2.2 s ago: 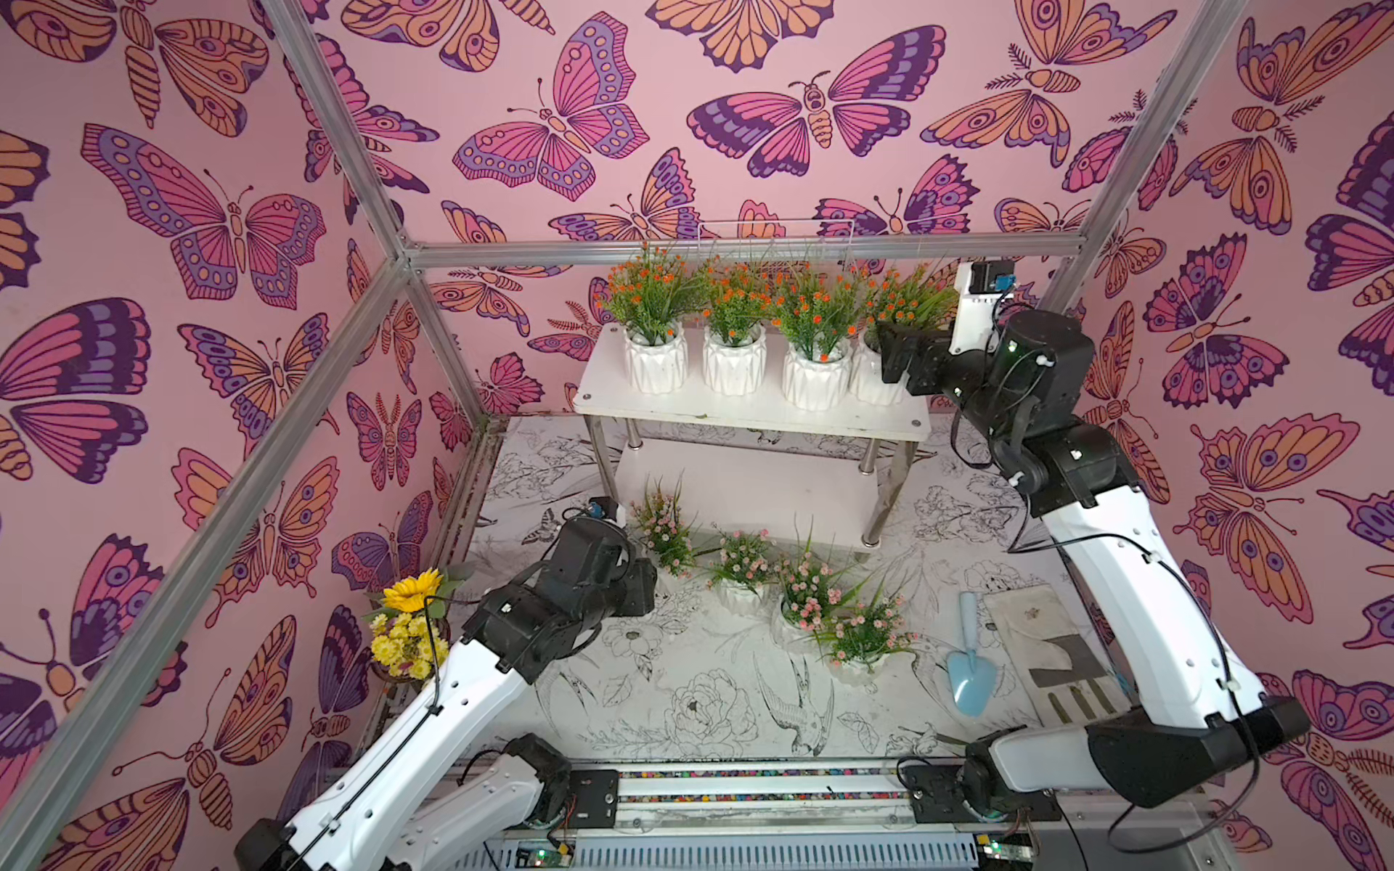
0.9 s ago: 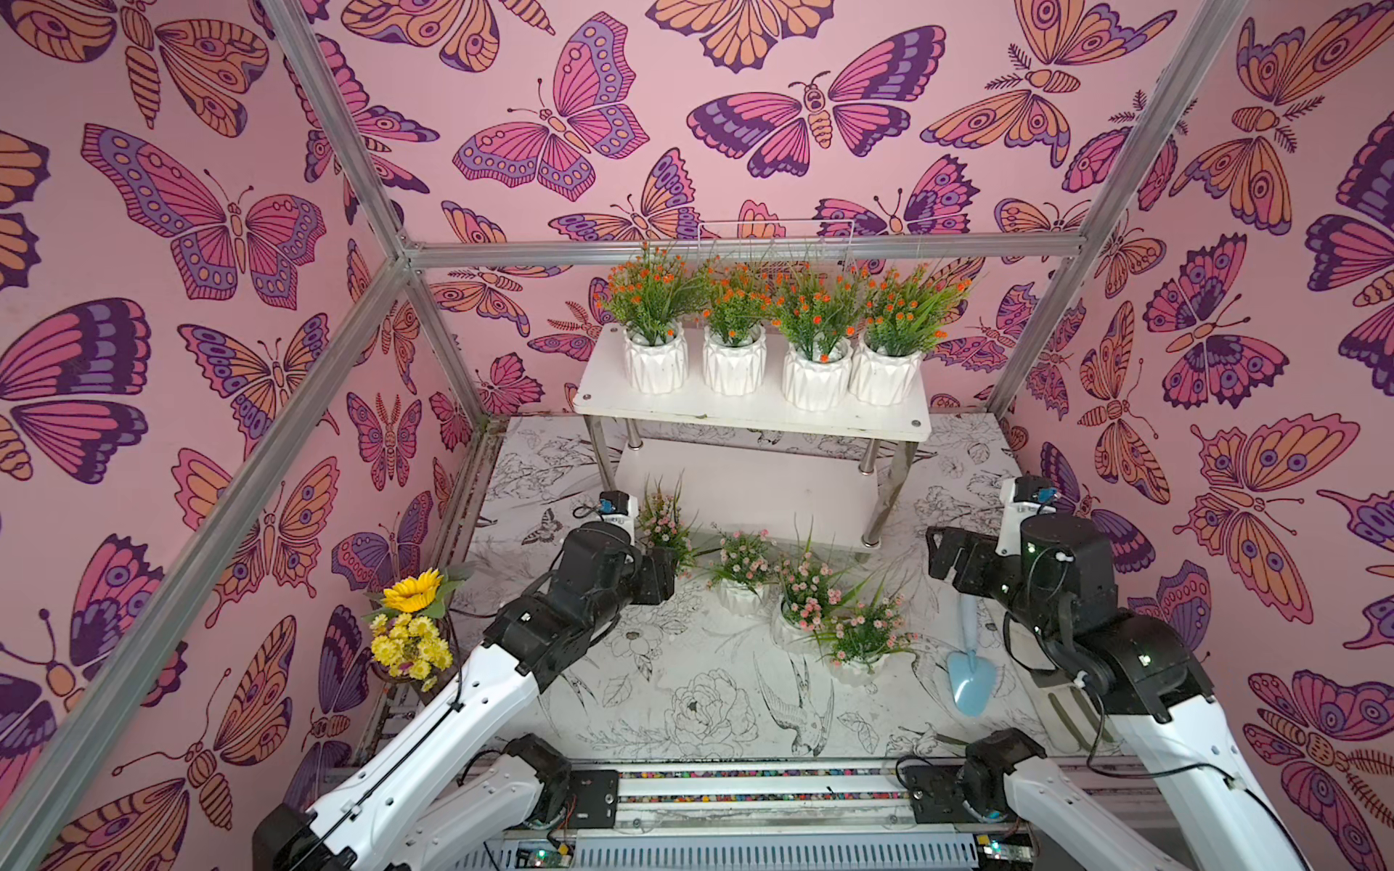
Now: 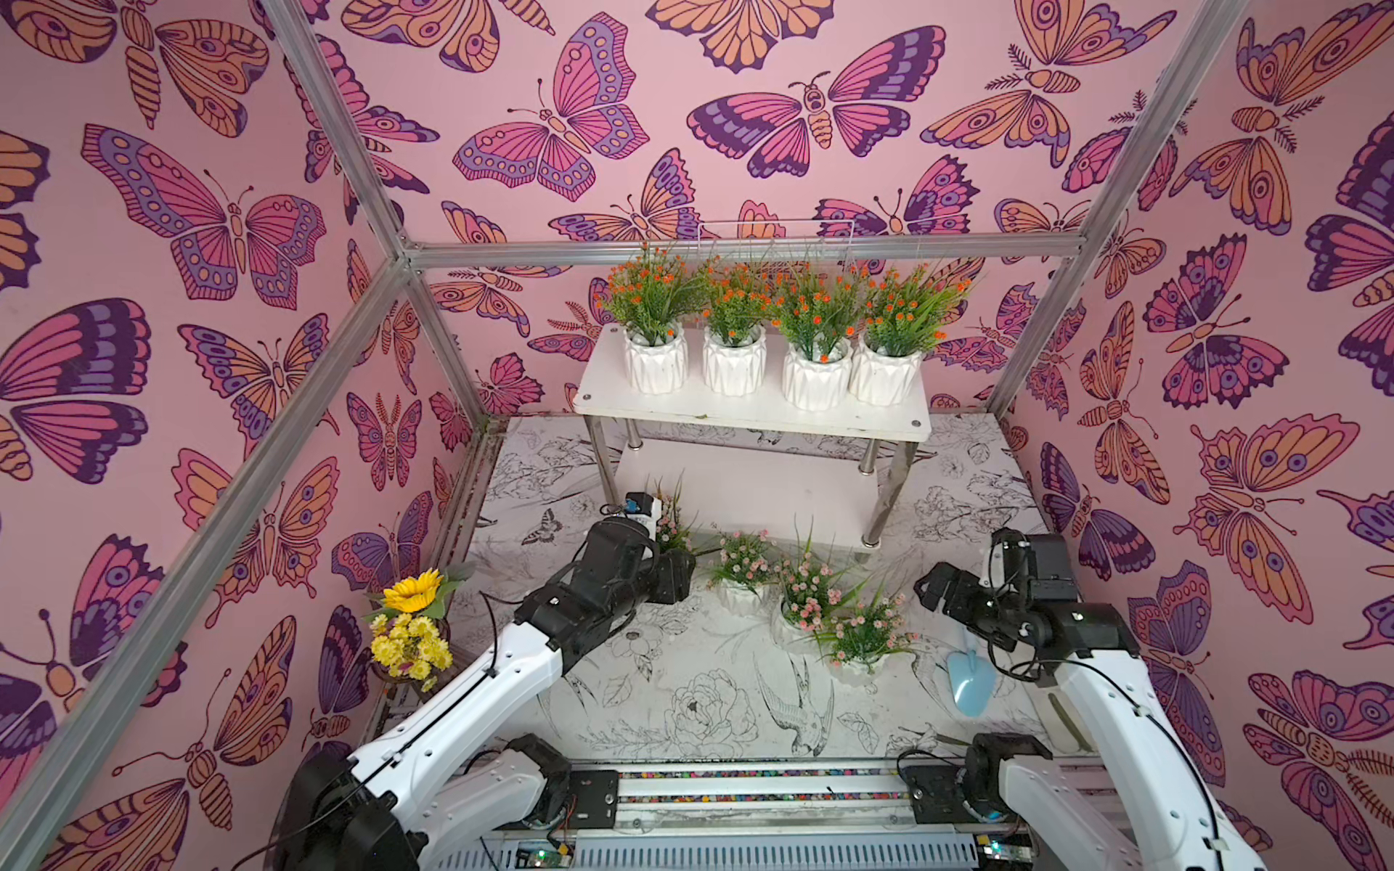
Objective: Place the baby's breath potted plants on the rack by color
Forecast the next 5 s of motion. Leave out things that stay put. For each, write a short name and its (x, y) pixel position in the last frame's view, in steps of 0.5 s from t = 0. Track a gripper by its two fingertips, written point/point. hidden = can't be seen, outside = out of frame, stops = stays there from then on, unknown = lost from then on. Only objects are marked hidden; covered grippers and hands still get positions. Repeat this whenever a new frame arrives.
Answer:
pink-flowered plant in white pot: (860, 638) (860, 638) (860, 638) (860, 638) (860, 638) (859, 638) (855, 635) (857, 627) (862, 600) (861, 571) (814, 573)
left gripper: (658, 547)/(693, 557) (657, 551)/(692, 562) (655, 550)/(690, 561) (654, 542)/(689, 553) (658, 538)/(693, 549) (661, 541)/(696, 552) (664, 544)/(698, 556) (666, 548)/(701, 561) (677, 552)/(713, 568) (691, 556)/(730, 577) (706, 565)/(750, 592)
right gripper: (924, 573)/(917, 599) (915, 584)/(909, 610) (907, 597)/(903, 624) (899, 602)/(894, 633) (892, 608)/(888, 641) (882, 612)/(879, 643) (875, 620)/(874, 642) (877, 618)/(877, 634) (884, 589)/(884, 605) (885, 557)/(886, 572) (843, 553)/(845, 568)

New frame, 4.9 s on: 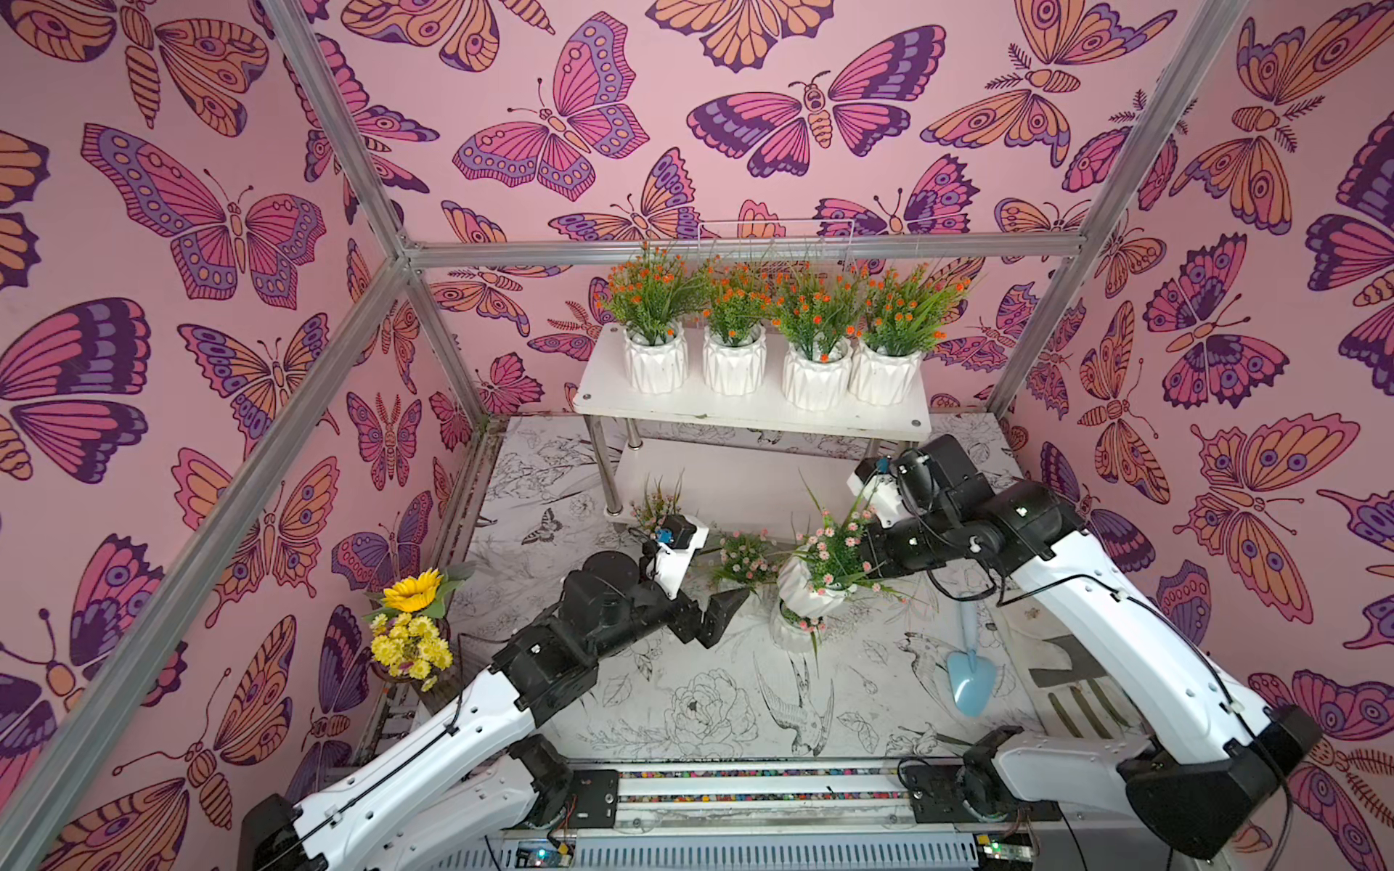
pink-flowered plant in white pot: (821, 573) (771, 575) (746, 573) (736, 573) (735, 577) (734, 581) (734, 584) (732, 586) (730, 586) (725, 553) (710, 518)
left gripper: (706, 564)/(749, 590) (706, 573)/(752, 601) (708, 580)/(753, 609) (710, 577)/(756, 605) (711, 578)/(757, 604) (712, 579)/(758, 603) (714, 581)/(756, 608) (712, 584)/(754, 610) (710, 581)/(752, 605) (706, 555)/(745, 575) (693, 525)/(732, 540)
right gripper: (850, 553)/(852, 568) (799, 551)/(804, 566) (771, 549)/(775, 562) (760, 549)/(764, 562) (757, 551)/(761, 564) (754, 553)/(758, 566) (754, 555)/(758, 568) (756, 538)/(769, 575) (764, 538)/(782, 555) (839, 527)/(860, 553) (852, 540)/(876, 568)

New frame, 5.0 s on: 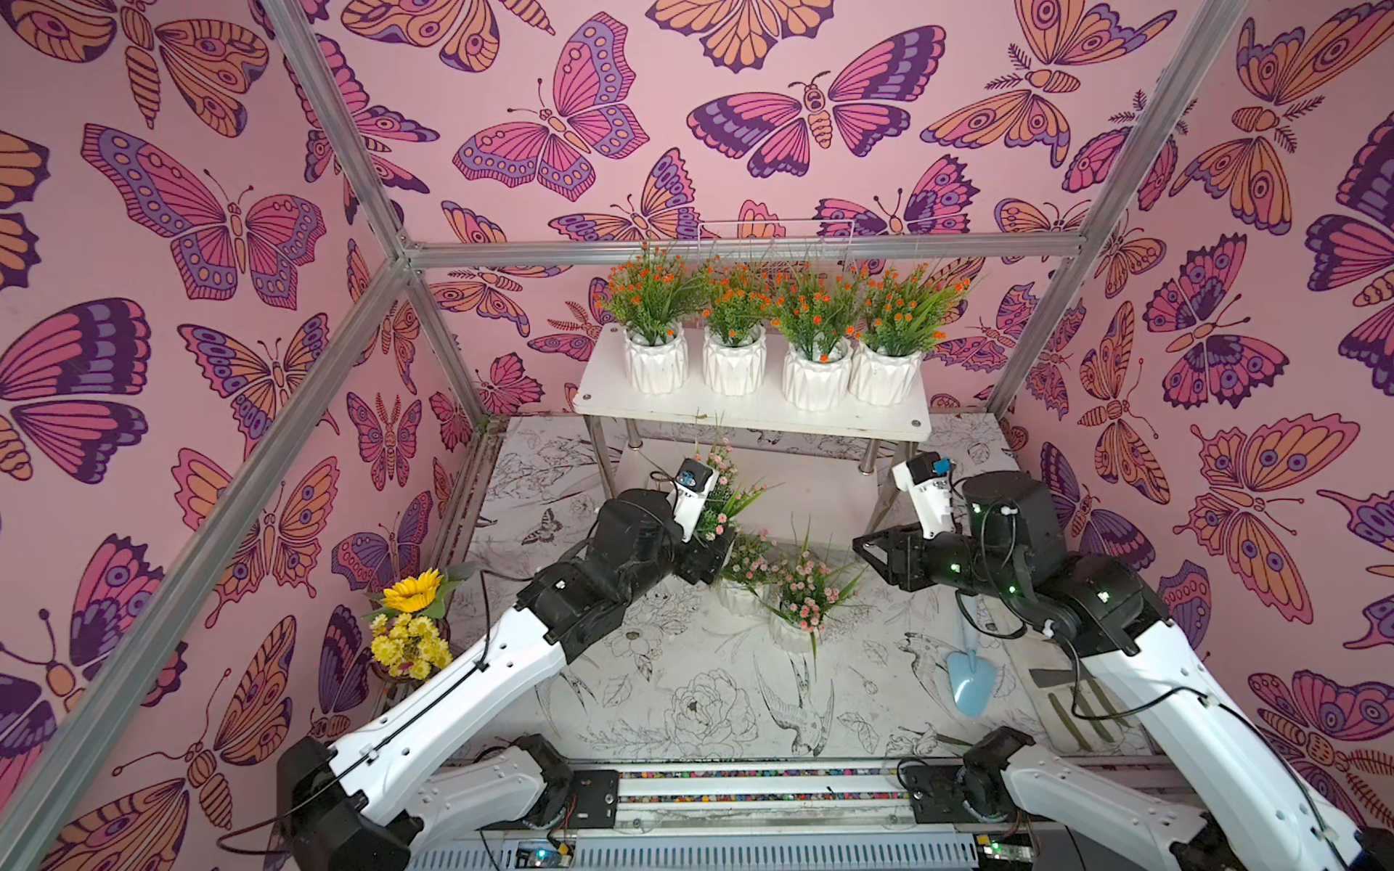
pink-flowered plant in white pot: (710, 518) (708, 493) (706, 479) (700, 471) (692, 463) (680, 459) (672, 458) stops
left gripper: (693, 525)/(732, 540) (691, 496)/(730, 507) (690, 479)/(730, 489) (683, 470)/(722, 478) (675, 461)/(712, 468) (665, 457)/(702, 463) (659, 455)/(696, 460) (649, 453)/(698, 458) (643, 453)/(694, 457) (639, 467)/(686, 473) (638, 488)/(682, 494)
right gripper: (852, 540)/(876, 568) (861, 549)/(885, 577) (864, 553)/(888, 583) (867, 555)/(891, 585) (871, 557)/(895, 587) (871, 557)/(895, 588) (871, 557)/(895, 588) (873, 559)/(897, 590) (872, 563)/(896, 594) (868, 566)/(892, 596) (863, 592)/(880, 621)

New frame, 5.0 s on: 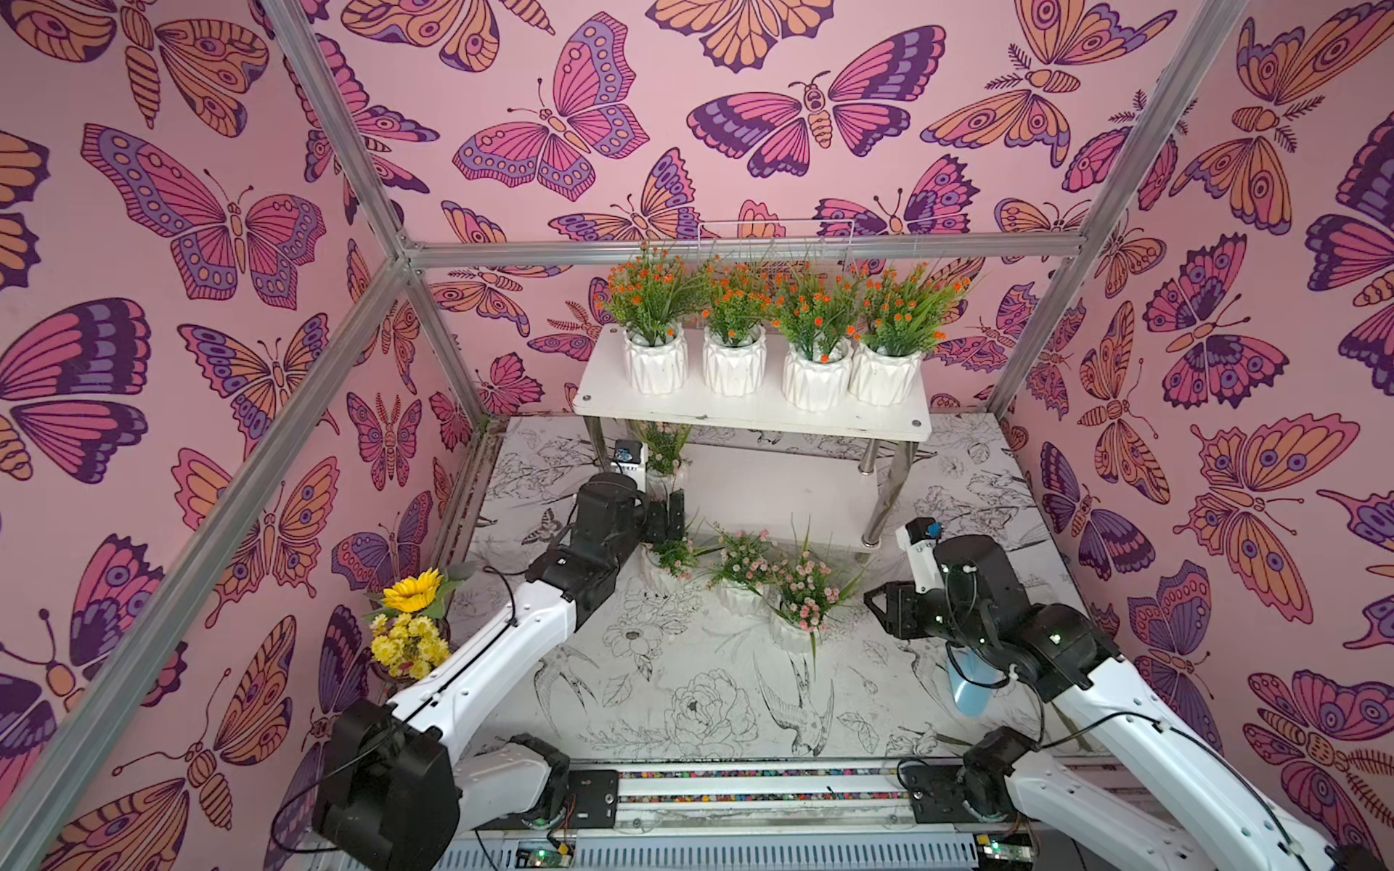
pink-flowered plant in white pot: (804, 601) (804, 601) (804, 601) (804, 601) (804, 601) (804, 601) (802, 601) (800, 600) (822, 598) (873, 597) (911, 591)
left gripper: (638, 488)/(682, 494) (642, 513)/(683, 520) (639, 521)/(680, 528) (640, 523)/(682, 532) stops
right gripper: (863, 592)/(880, 621) (853, 619)/(866, 645) (846, 616)/(859, 642) (857, 629)/(868, 655) (840, 618)/(853, 645) (829, 610)/(840, 638) (822, 604)/(830, 632) (818, 602)/(823, 625) (836, 603)/(838, 618) (885, 603)/(885, 618) (922, 599)/(918, 617)

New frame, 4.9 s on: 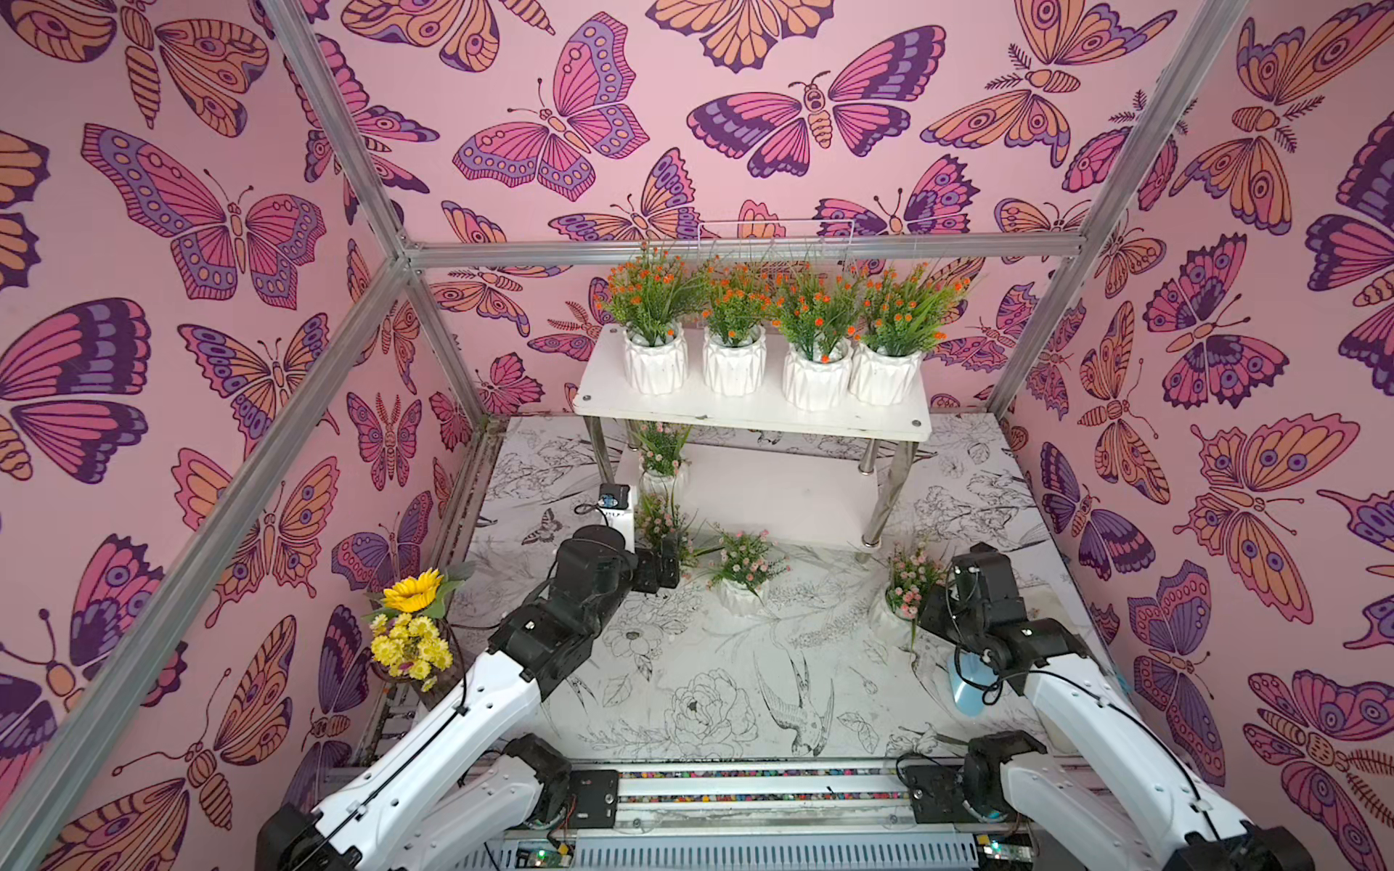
pink-flowered plant in white pot: (743, 571) (743, 571) (743, 571) (743, 571) (742, 571) (739, 571) (737, 571) (734, 571) (736, 574) (766, 570) (784, 575)
left gripper: (638, 531)/(677, 540) (638, 531)/(677, 540) (638, 531)/(677, 540) (640, 534)/(679, 543) (640, 536)/(679, 545) (639, 537)/(678, 546) (638, 538)/(678, 546) (638, 538)/(677, 547) (643, 547)/(683, 557) (669, 564)/(708, 575) (715, 587)/(754, 609)
right gripper: (917, 601)/(915, 616) (941, 592)/(932, 621) (969, 568)/(963, 599) (871, 556)/(877, 587) (804, 551)/(816, 581) (784, 556)/(794, 585) (764, 561)/(771, 589) (755, 562)/(758, 587) (752, 565)/(754, 582) (779, 559)/(781, 574) (800, 563)/(802, 578)

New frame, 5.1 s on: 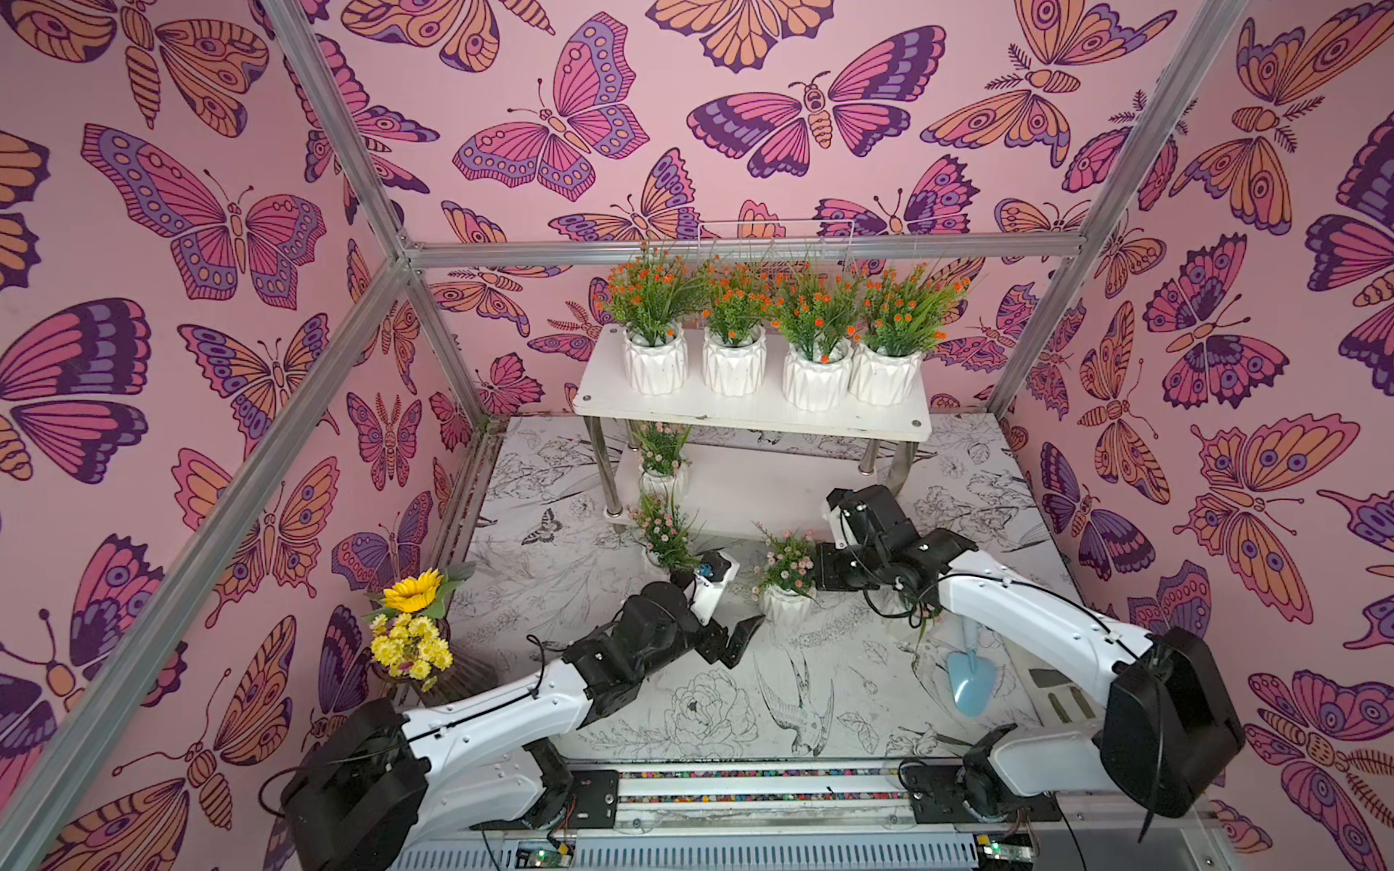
pink-flowered plant in white pot: (786, 577) (788, 582) (790, 585) (792, 587) (794, 591) (794, 593) (796, 584) (810, 544) (820, 511) (830, 481) (843, 479)
left gripper: (725, 592)/(764, 616) (758, 591)/(797, 613) (771, 589)/(811, 609) (774, 587)/(815, 605) (778, 588)/(818, 604) (779, 590)/(818, 606) (781, 580)/(820, 596) (795, 541)/(832, 555) (805, 509)/(841, 521) (815, 479)/(850, 490) (828, 477)/(863, 488)
right gripper: (804, 564)/(806, 579) (805, 569)/(808, 584) (807, 571)/(809, 586) (809, 572)/(812, 587) (812, 573)/(814, 592) (813, 568)/(820, 592) (828, 563)/(839, 592) (877, 569)/(888, 601) (897, 576)/(908, 609) (910, 584)/(921, 616) (919, 594)/(928, 627)

